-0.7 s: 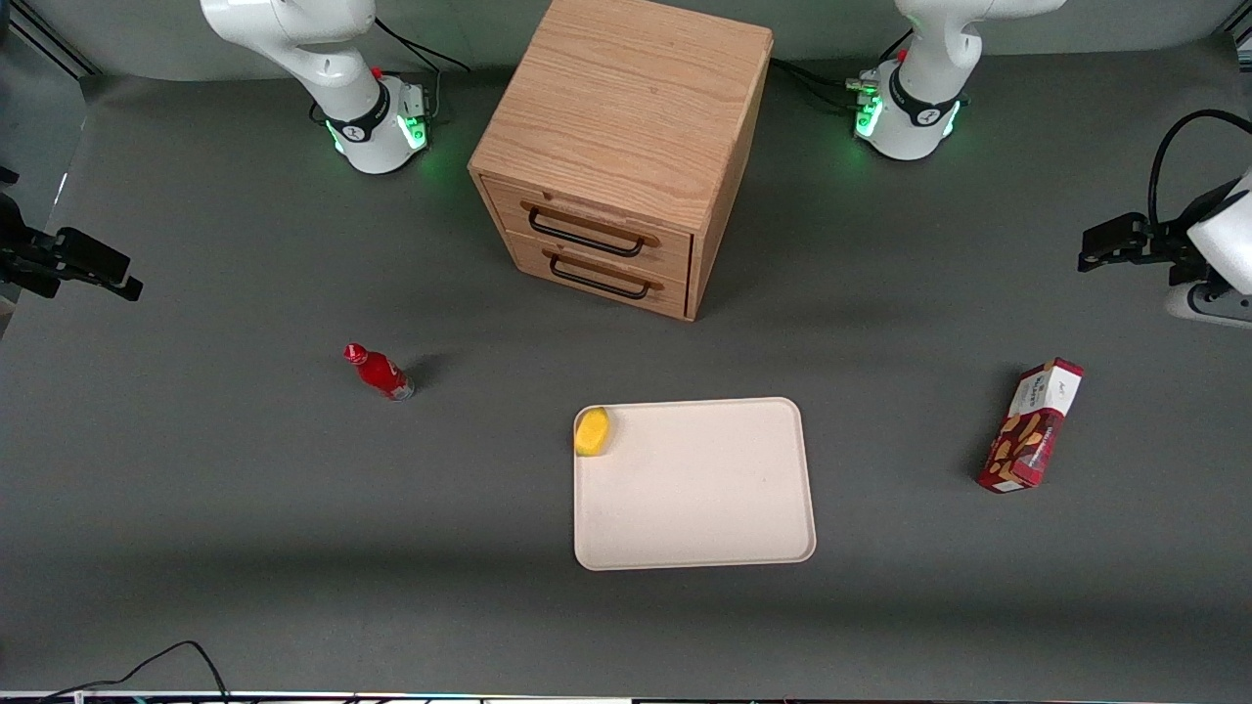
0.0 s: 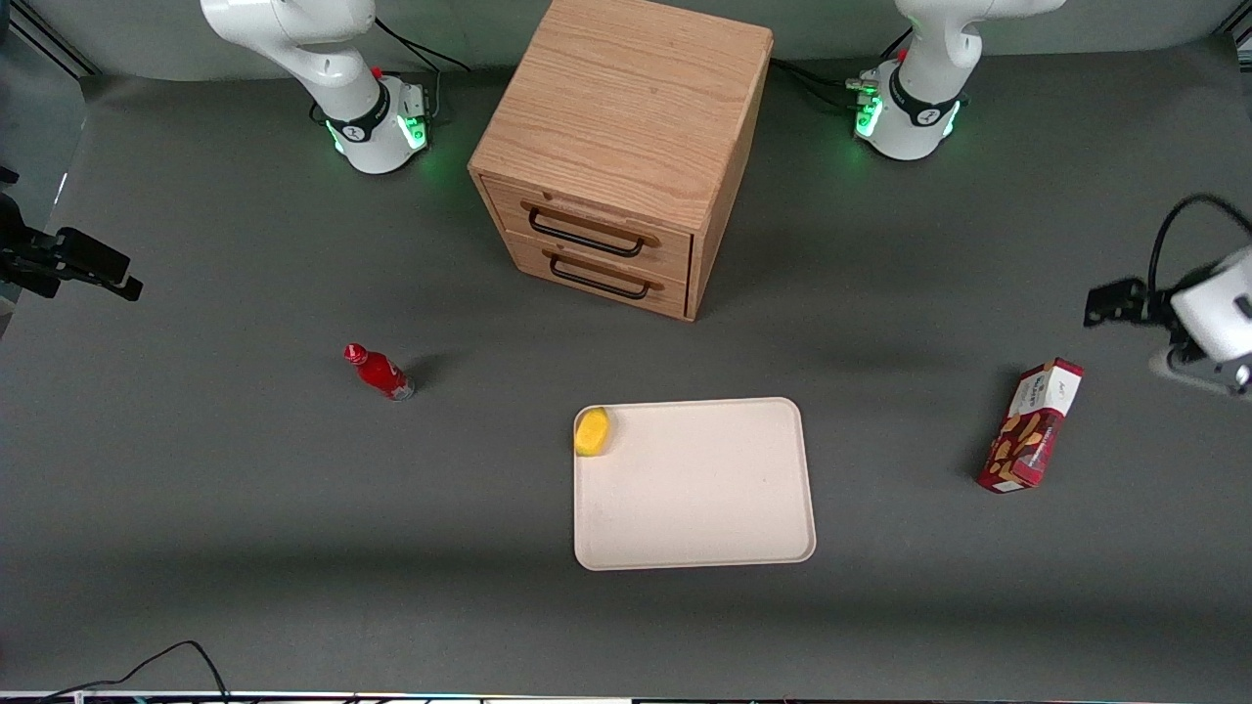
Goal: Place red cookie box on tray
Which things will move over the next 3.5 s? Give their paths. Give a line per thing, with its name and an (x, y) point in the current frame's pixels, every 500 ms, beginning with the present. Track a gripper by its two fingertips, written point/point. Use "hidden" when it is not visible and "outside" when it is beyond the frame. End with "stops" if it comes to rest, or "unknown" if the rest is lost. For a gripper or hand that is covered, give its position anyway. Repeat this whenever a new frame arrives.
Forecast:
red cookie box: (1031, 424) (1036, 424) (1042, 424) (1041, 425) (946, 444) (851, 463) (792, 475) (792, 475)
right gripper: (1166, 368)/(1228, 391) (1129, 383)/(1167, 409) (1093, 398)/(1106, 427) (1053, 414)/(1044, 445) (949, 446)/(959, 463) (844, 477)/(874, 482) (824, 484)/(873, 481) (935, 449)/(1007, 451)

